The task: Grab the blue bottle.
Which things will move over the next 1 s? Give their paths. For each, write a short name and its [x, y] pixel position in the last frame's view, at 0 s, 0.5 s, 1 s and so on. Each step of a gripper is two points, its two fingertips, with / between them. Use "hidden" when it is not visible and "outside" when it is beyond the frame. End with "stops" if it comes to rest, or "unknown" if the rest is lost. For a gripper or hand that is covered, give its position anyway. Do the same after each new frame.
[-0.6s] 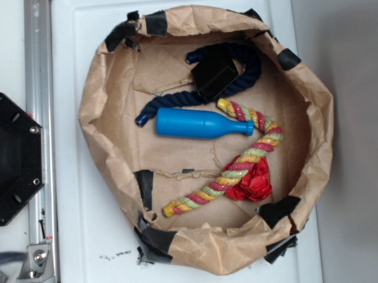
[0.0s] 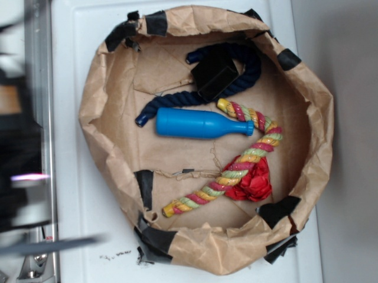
blue plastic bottle: [200, 124] [200, 134] [202, 148]
black robot gripper: outside [174, 163]/[178, 88] [220, 173]/[223, 102]

